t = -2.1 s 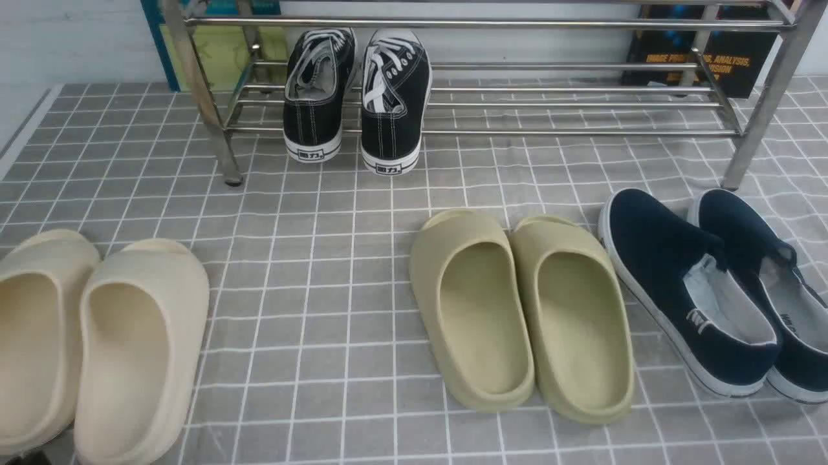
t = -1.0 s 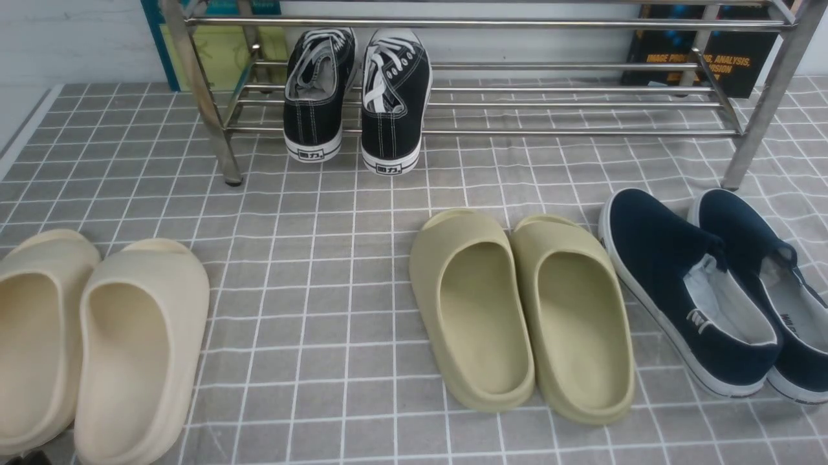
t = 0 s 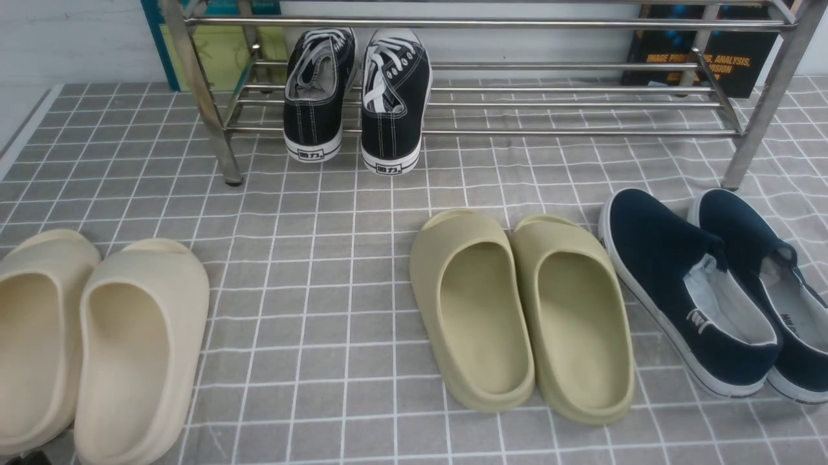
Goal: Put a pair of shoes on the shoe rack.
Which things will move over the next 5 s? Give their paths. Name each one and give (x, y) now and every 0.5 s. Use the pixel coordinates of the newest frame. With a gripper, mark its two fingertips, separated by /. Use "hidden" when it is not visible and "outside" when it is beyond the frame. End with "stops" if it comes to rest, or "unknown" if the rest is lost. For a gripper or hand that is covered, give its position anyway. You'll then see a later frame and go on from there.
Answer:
navy slip-on shoe: (688, 292) (688, 292) (688, 292) (688, 292) (688, 292) (693, 293) (700, 193) (681, 144) (663, 134) (656, 126) (688, 185)
robot's right gripper: outside outside outside outside (723, 341)/(745, 329) (702, 358)/(722, 346) (715, 225)/(720, 223) (675, 221)/(679, 219) (613, 210)/(616, 208) (656, 167)/(659, 165) (684, 222)/(688, 221)

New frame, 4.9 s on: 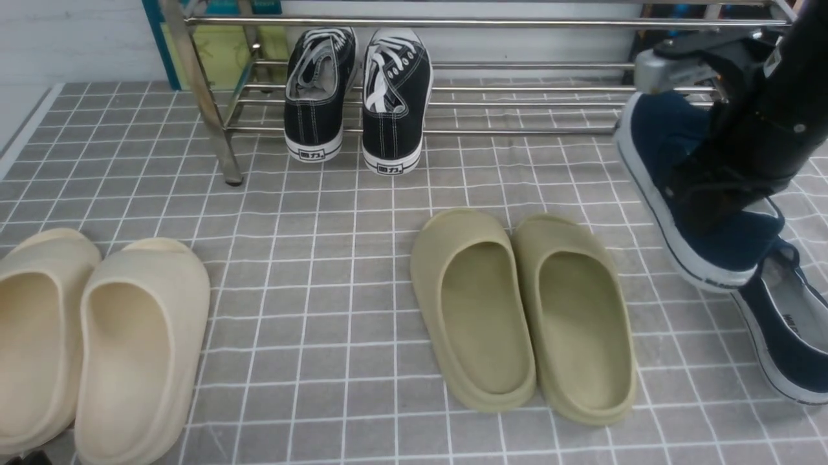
navy slip-on shoe: (697, 191) (660, 163) (607, 107) (593, 95) stops
navy slip-on shoe: (770, 294) (770, 294) (770, 294) (770, 294) (770, 294) (770, 294) (771, 288) (775, 257) (779, 225) (773, 199) (750, 180)
robot's right gripper: (690, 221)/(694, 220) (658, 203)/(661, 201) (605, 141)/(608, 140) (586, 121)/(606, 110) (612, 103)/(650, 88) (726, 294)/(761, 279) (791, 338)/outside (776, 359)/(800, 356) (801, 324)/(805, 323) (778, 260)/(782, 259) (740, 224)/(744, 223)

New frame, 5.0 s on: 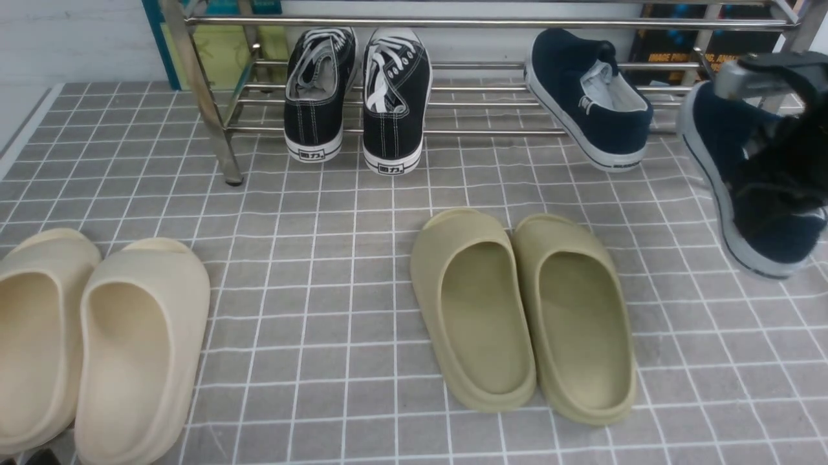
navy slip-on shoe: (750, 180) (708, 138) (680, 106) (671, 107) stops
robot's right gripper: (740, 224)/(744, 223) (691, 165)/(694, 164) (675, 140)/(678, 139) (660, 127)/(684, 119) (750, 27)/(775, 21) outside outside outside outside outside outside

